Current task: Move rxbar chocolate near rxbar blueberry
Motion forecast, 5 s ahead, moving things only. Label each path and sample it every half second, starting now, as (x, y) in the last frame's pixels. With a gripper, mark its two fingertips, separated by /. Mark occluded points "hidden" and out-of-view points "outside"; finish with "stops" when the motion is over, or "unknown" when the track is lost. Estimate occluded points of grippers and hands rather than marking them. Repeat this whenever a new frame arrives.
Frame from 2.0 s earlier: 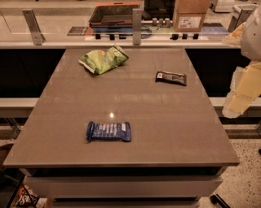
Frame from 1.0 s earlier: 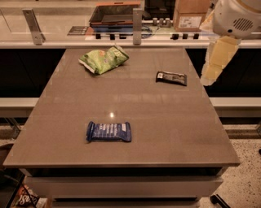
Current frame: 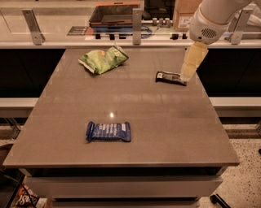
robot gripper: (185, 79)/(190, 36) (180, 82)/(185, 44) (179, 83)/(184, 48) (177, 82)/(183, 51) (176, 82)/(182, 54) (173, 85)/(179, 57) (170, 86)/(176, 59) (168, 87)/(174, 61) (167, 87)/(173, 62) (167, 84)/(172, 66) (168, 81)/(170, 72)

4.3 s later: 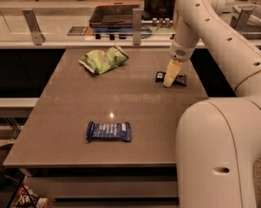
black chocolate rxbar: (171, 78) (171, 77) (171, 77) (171, 77) (175, 75) (178, 75) (181, 79) (185, 88) (184, 100) (180, 112) (170, 124)
robot gripper: (167, 85)/(172, 64) (167, 82)/(171, 70) (168, 81)/(170, 72) (168, 80)/(171, 71) (172, 78)/(175, 69) (175, 79)/(178, 69) (179, 83)/(181, 73) (182, 92)/(185, 81) (182, 106)/(184, 92) (178, 119)/(180, 104) (169, 131)/(170, 115)

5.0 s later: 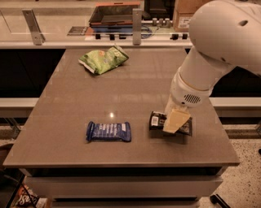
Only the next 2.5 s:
black chocolate rxbar: (170, 124) (163, 130) (159, 134) (157, 136) (157, 131) (157, 132)
robot gripper: (169, 131)/(170, 115) (161, 139)/(162, 121) (157, 142)/(158, 125) (155, 143)/(157, 126) (155, 139)/(157, 121) (156, 149)/(157, 111)

